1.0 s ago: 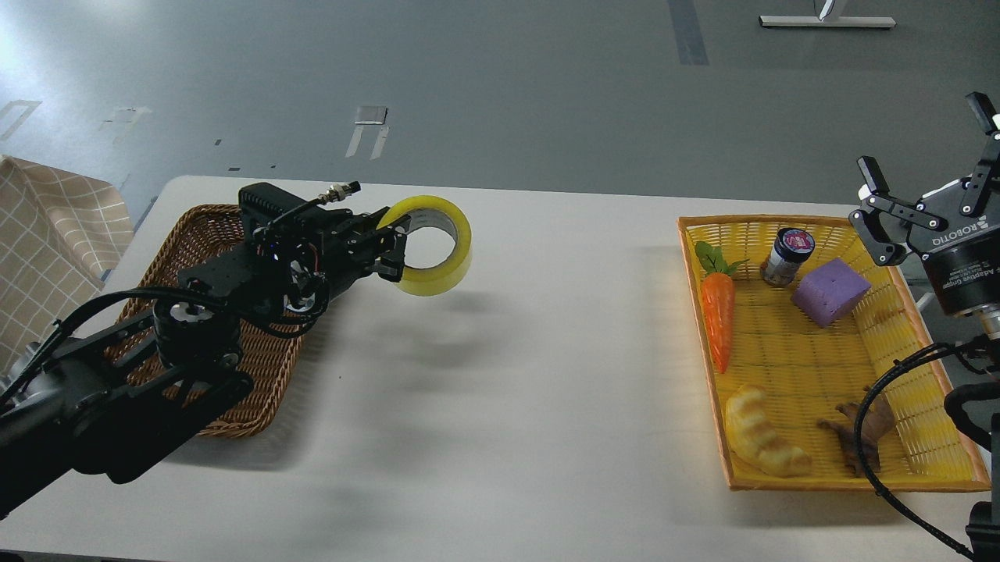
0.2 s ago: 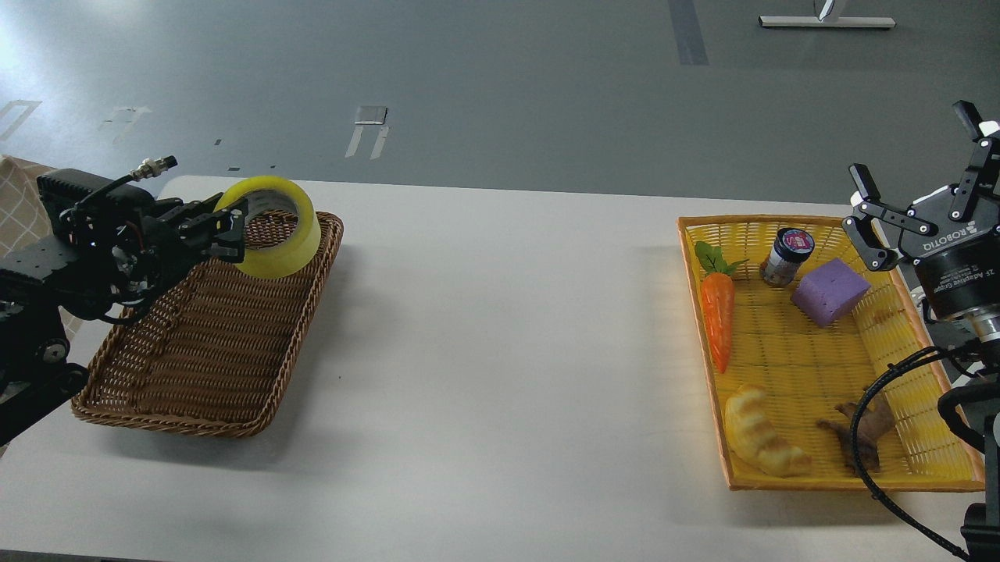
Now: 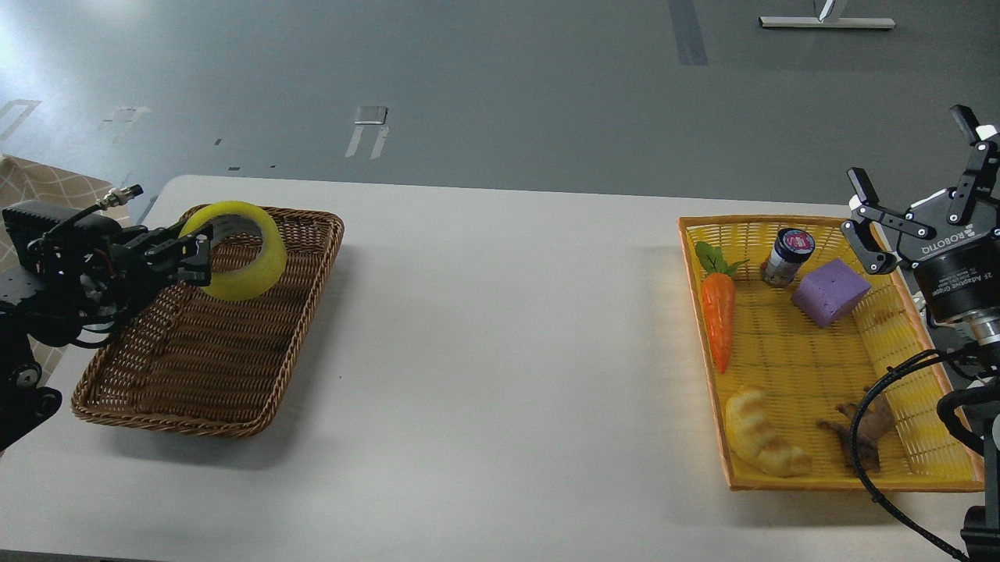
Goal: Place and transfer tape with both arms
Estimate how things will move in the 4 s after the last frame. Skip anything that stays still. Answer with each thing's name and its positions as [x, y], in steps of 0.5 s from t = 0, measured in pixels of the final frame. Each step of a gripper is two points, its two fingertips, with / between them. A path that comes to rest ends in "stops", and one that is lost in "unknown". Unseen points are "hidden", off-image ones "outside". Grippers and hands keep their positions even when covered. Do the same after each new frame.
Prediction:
yellow tape roll: [233, 250] [213, 277] [202, 296] [203, 307] stops
robot's left gripper: [209, 229]/[194, 226] [184, 257]/[169, 254] [170, 284]/[152, 282] [182, 288]/[156, 285] [207, 288]/[145, 284] [203, 206]/[159, 229] [265, 110]/[265, 162] [263, 27]/[314, 99] [275, 23]/[331, 98]
robot's right gripper: [962, 107]/[862, 164] [957, 111]/[858, 168] [941, 121]/[846, 177] [937, 127]/[844, 182] [936, 130]/[843, 185] [935, 128]/[842, 184] [937, 126]/[844, 182] [948, 120]/[855, 178] [984, 78]/[882, 141]

